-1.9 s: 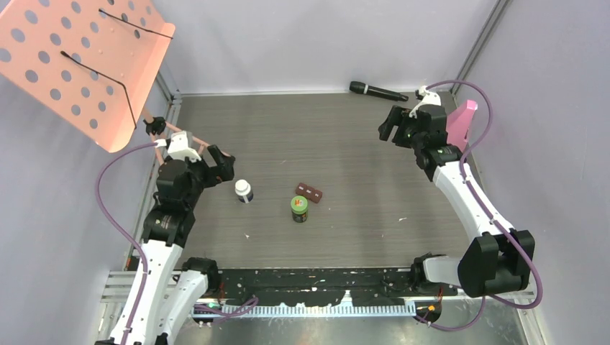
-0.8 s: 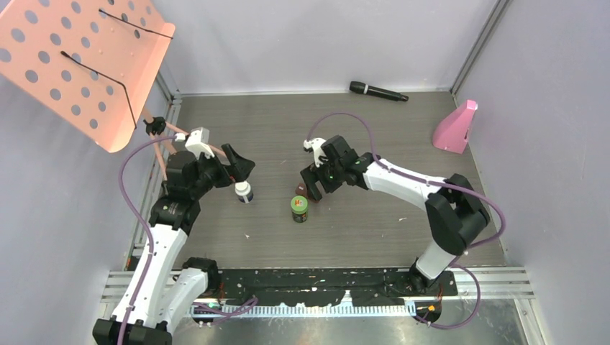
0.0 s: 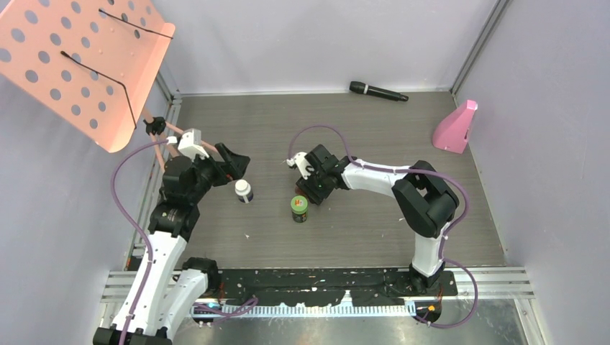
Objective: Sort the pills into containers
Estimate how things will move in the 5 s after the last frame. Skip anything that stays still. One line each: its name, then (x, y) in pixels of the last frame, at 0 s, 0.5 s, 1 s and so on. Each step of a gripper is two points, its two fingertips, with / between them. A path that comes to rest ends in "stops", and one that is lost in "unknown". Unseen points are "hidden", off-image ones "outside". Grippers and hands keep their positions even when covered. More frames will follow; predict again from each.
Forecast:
brown pill organizer: (307, 193) (304, 179) (288, 146) (279, 144) (278, 148) (277, 151) (276, 153) (276, 155) (277, 157) (280, 155) (282, 149)
robot's left gripper: (226, 163)/(248, 157) (226, 167)/(247, 160) (233, 160)/(252, 153) (263, 158)/(278, 152) (270, 153)/(279, 147) (276, 149)/(278, 147) (273, 148)/(276, 145) (273, 154)/(276, 150) (273, 154)/(276, 151) (273, 154)/(276, 151) (278, 146)/(281, 143)
robot's right gripper: (312, 201)/(319, 192) (310, 188)/(318, 181) (288, 158)/(298, 151) (280, 158)/(289, 151) (279, 162)/(288, 154) (279, 165)/(288, 158) (277, 169)/(293, 157) (279, 163)/(287, 157) (282, 163)/(292, 158) (296, 152)/(304, 149) (292, 155)/(298, 152)

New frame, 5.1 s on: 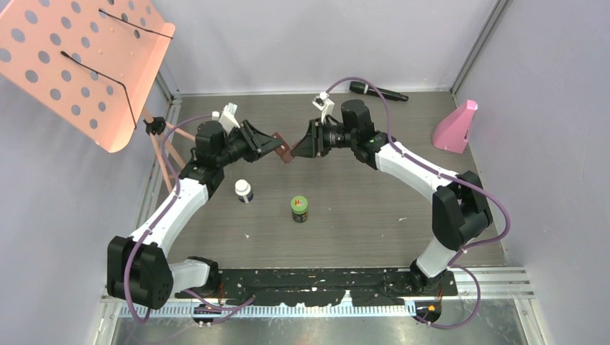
brown pill organizer: (282, 148) (285, 149) (289, 150) (306, 166) (323, 183) (323, 184) (323, 184) hidden (323, 184) stops
green pill bottle with dark label: (299, 211) (299, 211) (299, 211) (299, 211) (299, 211) (299, 211) (299, 211) (301, 210) (305, 197) (307, 177) (298, 177)
green bottle cap: (299, 203) (299, 203) (299, 203) (299, 203) (299, 203) (299, 203) (299, 203) (301, 203) (306, 190) (314, 169) (308, 170)
robot's left gripper: (278, 144)/(281, 142) (280, 145)/(282, 142) (273, 150)/(286, 140) (266, 158)/(281, 151) (264, 164)/(281, 158) (254, 161)/(273, 157) (230, 162)/(252, 154) (229, 165)/(251, 156) (243, 167)/(263, 161) (278, 168)/(295, 178) (295, 170)/(307, 187)
robot's right gripper: (292, 152)/(296, 150) (295, 149)/(300, 147) (301, 145)/(301, 145) (327, 167)/(328, 167) (327, 179)/(338, 178) (322, 167)/(340, 161) (290, 203)/(309, 185) (295, 208)/(307, 196) (300, 193)/(312, 184) (309, 165)/(321, 163) (301, 167)/(311, 166)

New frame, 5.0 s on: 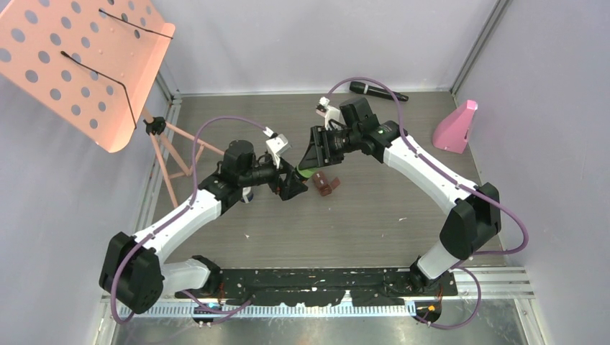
green pill bottle with dark label: (297, 177) (297, 176) (295, 180) (292, 179) (287, 167) (287, 165) (288, 163) (289, 165) (283, 156) (283, 153) (282, 151)
green bottle cap: (307, 171) (307, 169) (305, 173) (302, 174) (296, 161) (296, 158) (296, 156) (297, 159) (291, 148) stops
robot's left gripper: (295, 170)/(307, 187) (298, 175)/(305, 186) (294, 177)/(300, 190) (292, 178)/(297, 192) (283, 163)/(290, 177) (281, 162)/(289, 175) (286, 162)/(292, 177) (283, 160)/(291, 174) (276, 150)/(287, 162) stops
robot's right gripper: (301, 167)/(311, 166) (300, 165)/(310, 164) (300, 173)/(307, 169) (301, 181)/(308, 164) (291, 161)/(304, 161) (290, 157)/(298, 158) (295, 161)/(294, 152) (294, 141)/(308, 141) (286, 144)/(297, 152) (284, 137)/(292, 145) (289, 138)/(293, 140)

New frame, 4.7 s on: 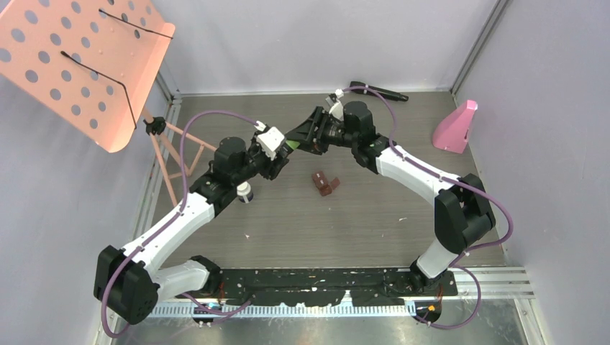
green pill bottle with dark label: (284, 152) (280, 151) (285, 157) (287, 159) (289, 158) (291, 158) (288, 162) (286, 163) (287, 165) (290, 161) (291, 156)
green bottle cap: (293, 143) (291, 143) (295, 151) (297, 154) (299, 153) (300, 152) (297, 156) (296, 157) (297, 160) (299, 156) (299, 151)
robot's left gripper: (277, 147)/(288, 159) (281, 148)/(289, 162) (283, 155)/(290, 169) (284, 155)/(290, 168) (286, 156)/(293, 169) (289, 156)/(296, 169) (287, 159)/(293, 173) (286, 158)/(293, 172) (290, 164)/(295, 179) (290, 158)/(296, 173) (290, 154)/(297, 169)
robot's right gripper: (286, 137)/(292, 145) (293, 144)/(293, 141) (298, 135)/(309, 131) (293, 146)/(306, 151) (285, 154)/(293, 155) (282, 155)/(299, 152) (291, 151)/(305, 151) (291, 153)/(300, 154) (297, 163)/(300, 151) (298, 136)/(312, 126) (291, 143)/(305, 142)

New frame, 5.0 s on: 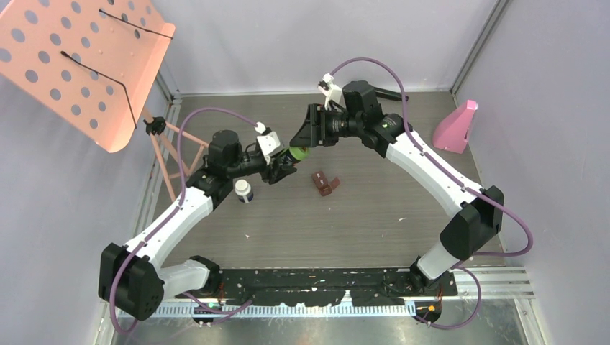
robot's left gripper: (290, 154)/(296, 168) (293, 163)/(298, 177) (294, 158)/(300, 172) (286, 149)/(294, 162) (284, 149)/(293, 162) (289, 161)/(295, 176) (288, 160)/(295, 174) (284, 156)/(292, 169) (284, 157)/(292, 170) (288, 167)/(294, 182) (292, 155)/(299, 169)
robot's right gripper: (291, 144)/(304, 143) (294, 158)/(299, 149) (297, 149)/(307, 138) (287, 146)/(300, 150) (287, 143)/(296, 145) (293, 162)/(296, 151) (294, 149)/(306, 144) (290, 144)/(300, 147) (290, 148)/(297, 149) (296, 162)/(298, 152) (296, 145)/(310, 140)

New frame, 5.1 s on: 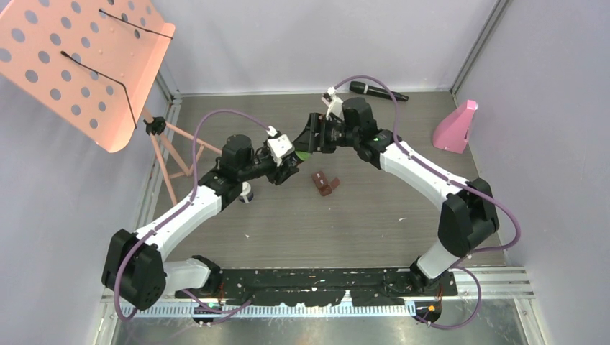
green pill bottle with dark label: (294, 158) (291, 155) (291, 154) (298, 151) (301, 159) (303, 171) (306, 180) (309, 188) (311, 194) (313, 192) (314, 190)
green bottle cap: (302, 152) (299, 146) (297, 145) (306, 142) hidden hidden hidden hidden (376, 179) stops
robot's left gripper: (291, 155)/(299, 168) (287, 152)/(298, 162) (288, 152)/(299, 161) (300, 152)/(308, 165) (303, 153)/(309, 168) (306, 170)/(310, 185) (304, 189)/(308, 203) (307, 194)/(311, 208) (305, 193)/(311, 206) (305, 192)/(312, 204) (307, 190)/(315, 201)
robot's right gripper: (291, 147)/(305, 148) (290, 143)/(304, 148) (291, 140)/(299, 142) (303, 146)/(303, 140) (308, 148)/(309, 140) (315, 130)/(321, 125) (361, 154)/(376, 156) (367, 169)/(388, 172) (364, 167)/(385, 170) (362, 170)/(377, 173) (360, 169)/(373, 171)

